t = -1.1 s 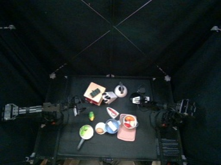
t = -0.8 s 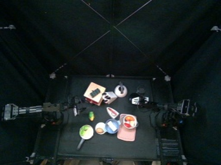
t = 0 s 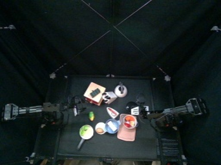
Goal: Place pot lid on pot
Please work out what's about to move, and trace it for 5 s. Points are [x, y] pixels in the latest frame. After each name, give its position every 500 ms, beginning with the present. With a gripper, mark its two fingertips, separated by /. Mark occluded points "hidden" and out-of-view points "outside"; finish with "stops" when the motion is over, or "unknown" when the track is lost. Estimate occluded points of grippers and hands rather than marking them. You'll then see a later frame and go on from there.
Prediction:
black pot lid: [132, 107] [128, 120] stops
robot's right gripper: [131, 107]/[135, 106] [128, 120]/[132, 118] [128, 123]/[132, 120] stops

